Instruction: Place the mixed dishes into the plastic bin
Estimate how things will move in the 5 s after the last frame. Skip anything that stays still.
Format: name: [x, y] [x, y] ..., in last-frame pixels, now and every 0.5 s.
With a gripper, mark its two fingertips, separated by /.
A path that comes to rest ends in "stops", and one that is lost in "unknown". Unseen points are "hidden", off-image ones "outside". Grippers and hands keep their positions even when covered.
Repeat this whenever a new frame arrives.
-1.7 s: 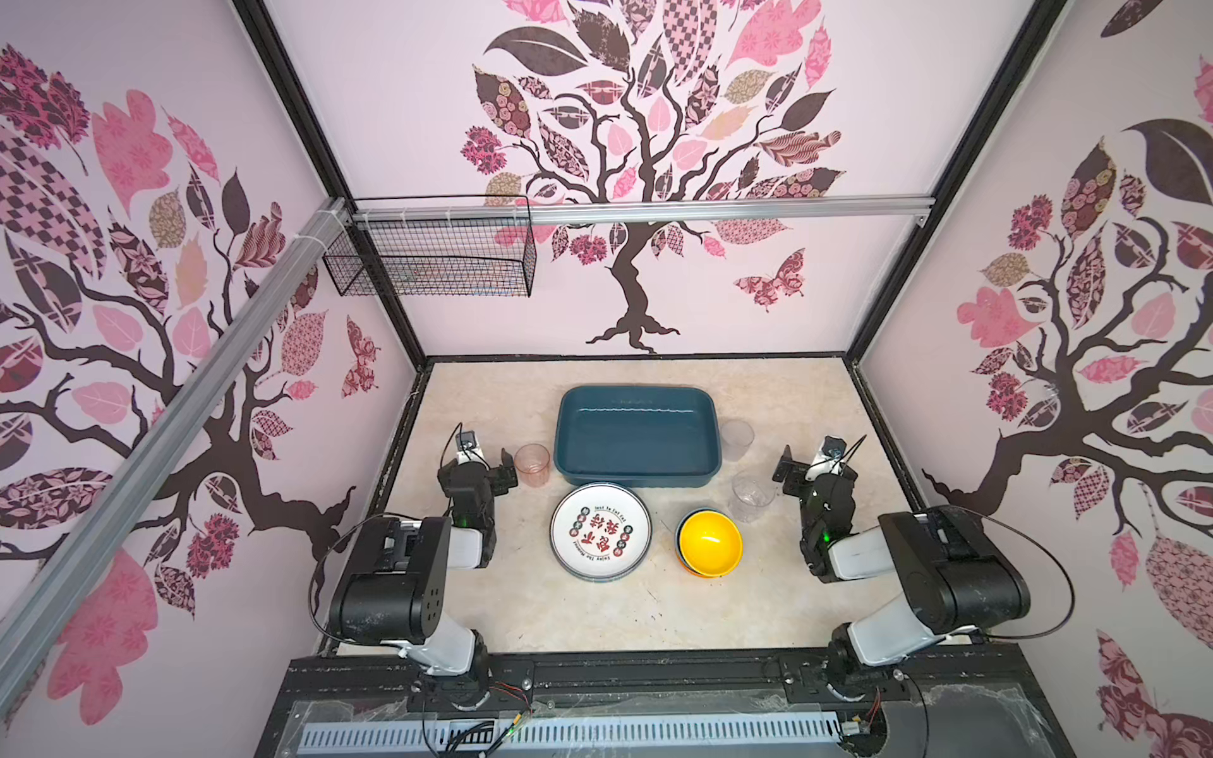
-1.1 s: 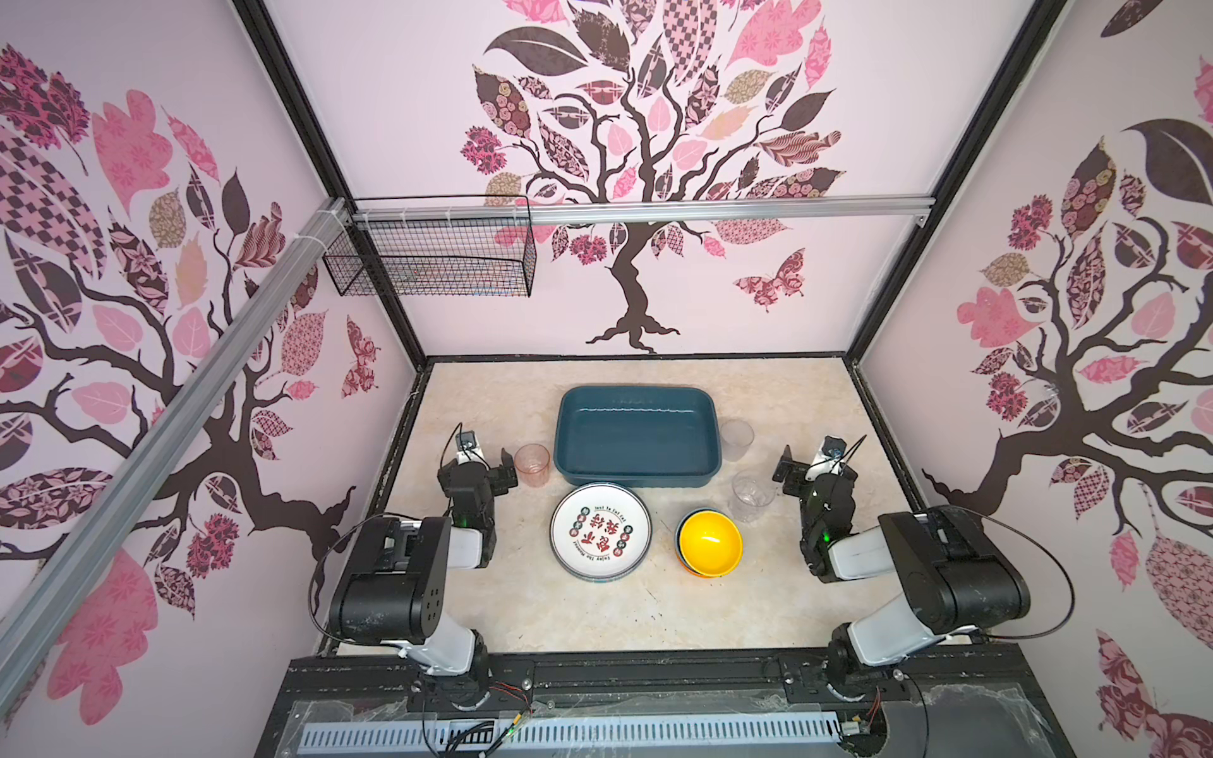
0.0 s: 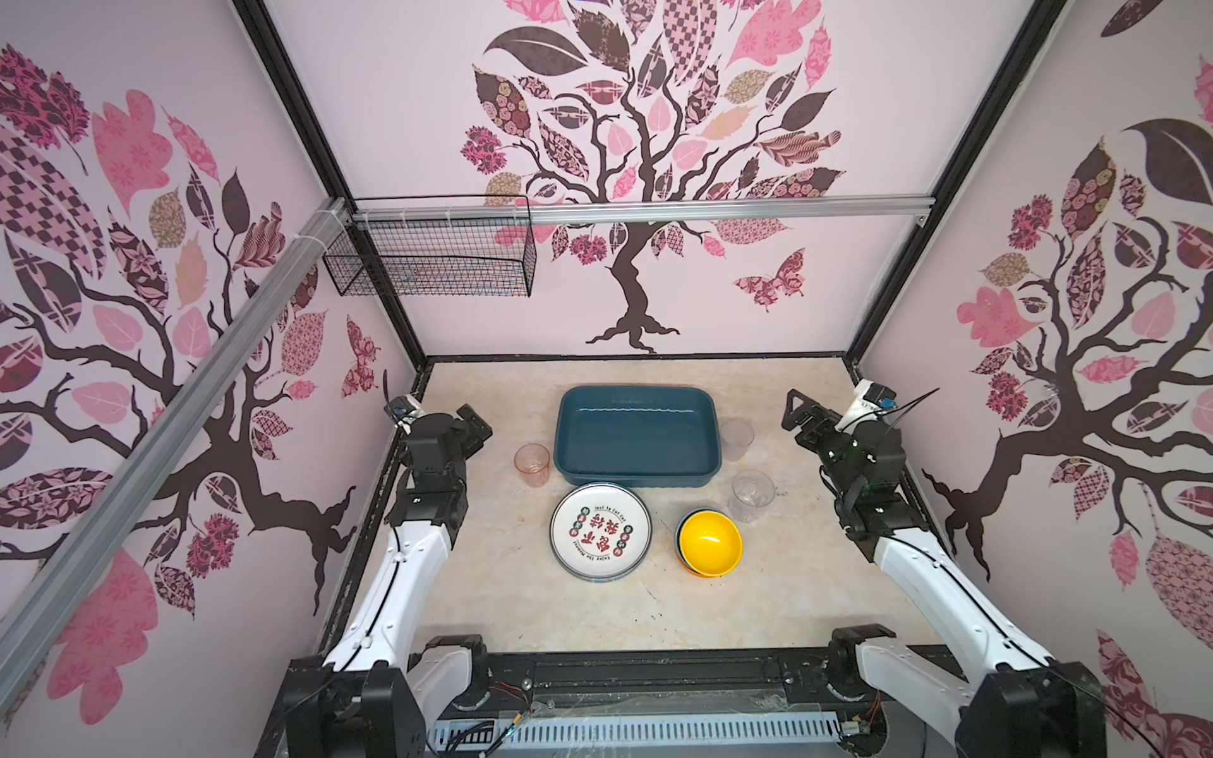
robot's left gripper: [428, 438]/[468, 407] [492, 480]/[509, 465] [527, 532]/[545, 517] [531, 552]/[551, 534] stops
robot's right gripper: [790, 392]/[825, 412] [739, 414]/[750, 423] [667, 459]/[681, 461] [633, 492]/[650, 490] [628, 504]/[647, 500] stops

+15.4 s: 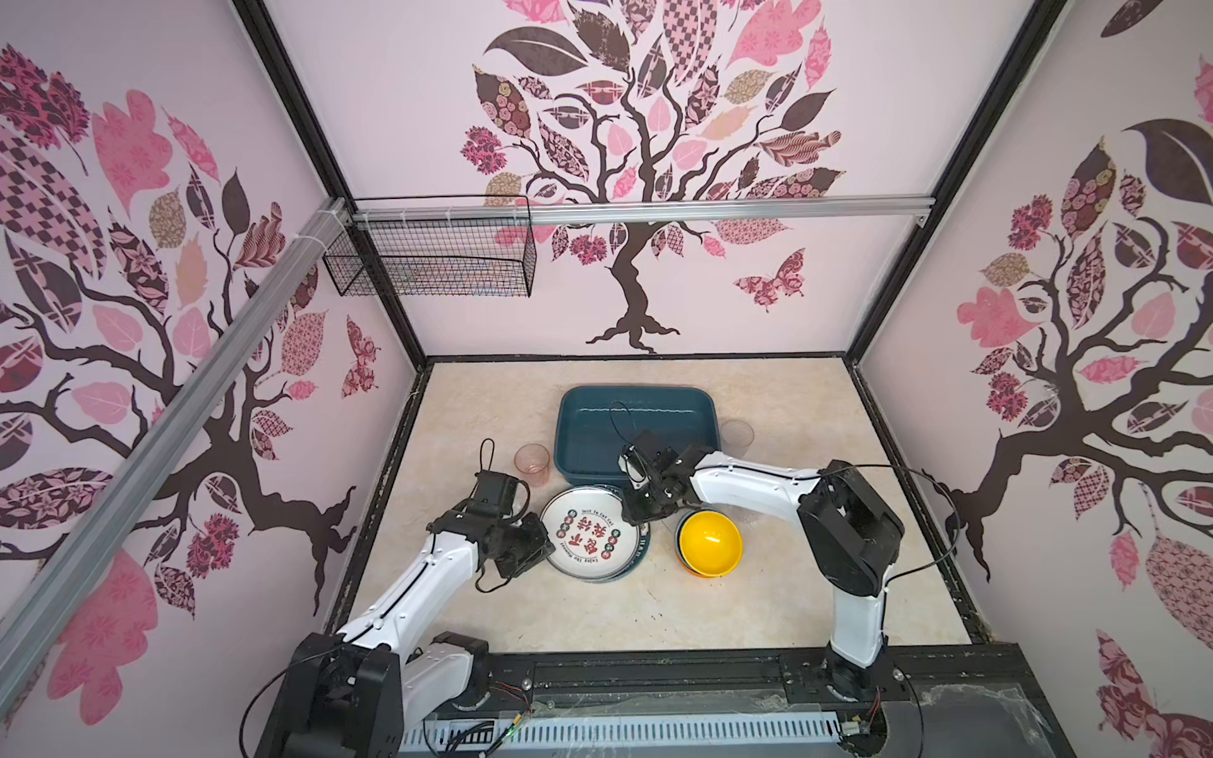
white plate with red characters: [589, 532] [588, 531] [585, 524] [597, 487] [603, 464] [608, 445] stops
robot's left gripper: [548, 553]/[552, 550] [548, 546]/[550, 544] [544, 544]/[545, 542] [556, 510]/[557, 508] [563, 491]/[564, 489] [544, 494]/[557, 480] [528, 511]/[544, 495] [530, 520]/[546, 503] [533, 523]/[548, 506] [531, 529]/[548, 511] [526, 544]/[547, 525]
robot's right gripper: [622, 519]/[635, 516] [622, 520]/[637, 516] [625, 489]/[644, 486] [645, 478]/[663, 481] [639, 464]/[643, 465] [646, 437]/[648, 438] [647, 428]/[649, 430] [643, 431]/[645, 433] [635, 430]/[643, 437] [648, 434]/[663, 442] [641, 438]/[661, 441]

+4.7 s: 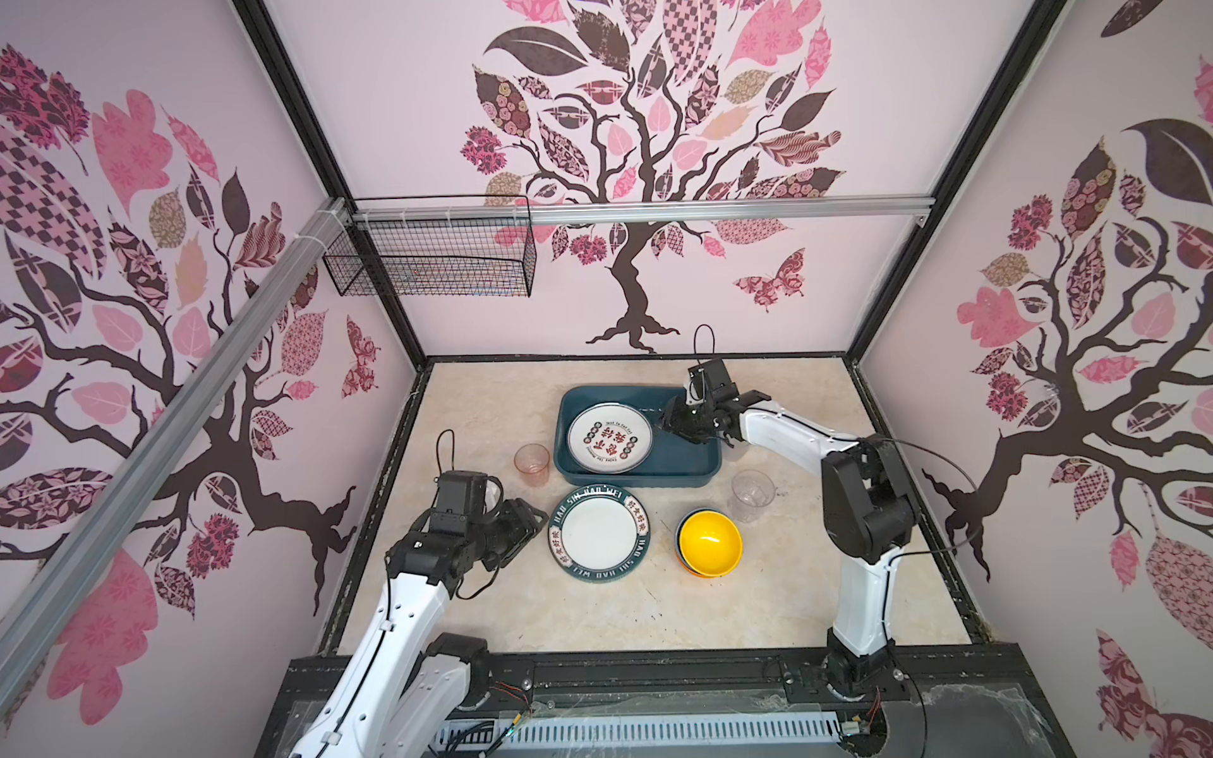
robot's left gripper: [528, 537]/[547, 518] [526, 548]/[547, 528] [531, 555]/[554, 536] [535, 558]/[557, 540] [537, 560]/[556, 544] stops
robot's right gripper: [655, 422]/[671, 430] [626, 471]/[648, 470] [620, 500]/[644, 496] [621, 511]/[647, 505] [621, 513]/[644, 508] [622, 513]/[641, 509] [623, 513]/[639, 510] stops

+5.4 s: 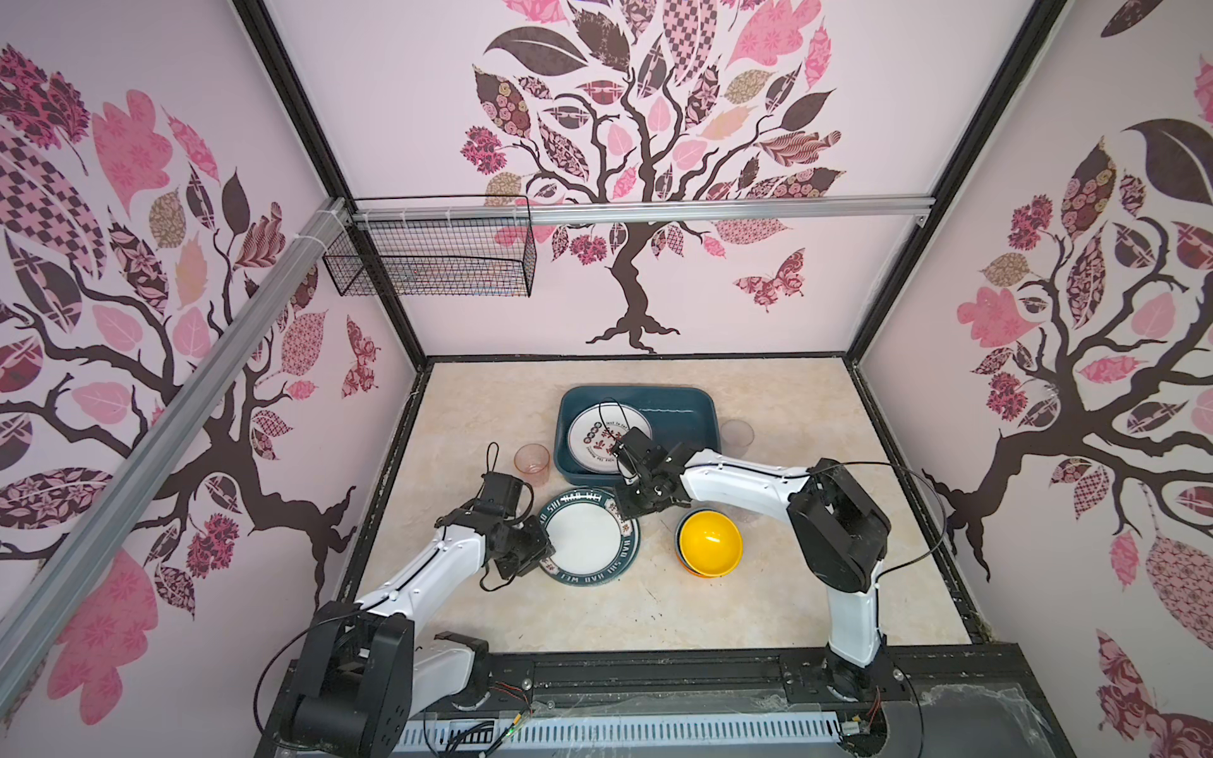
white plate with dark green lettered rim: [584, 536] [580, 536] [580, 536] [578, 537] [581, 528] [594, 499] [602, 483] [605, 467] [616, 437] stops
robot's left gripper: [543, 559]/[554, 551] [542, 558]/[552, 549] [543, 555]/[548, 550] [546, 548]/[548, 545] [544, 543]/[546, 542] [558, 514]/[560, 512] [565, 502]/[566, 500] [550, 506]/[561, 493] [540, 516]/[554, 502] stops
robot's right gripper: [623, 510]/[625, 510] [617, 514]/[621, 513] [617, 514]/[620, 514] [610, 519]/[622, 516] [625, 497]/[644, 494] [648, 490]/[665, 495] [638, 479]/[645, 483] [641, 465]/[643, 466] [649, 429]/[651, 430] stops

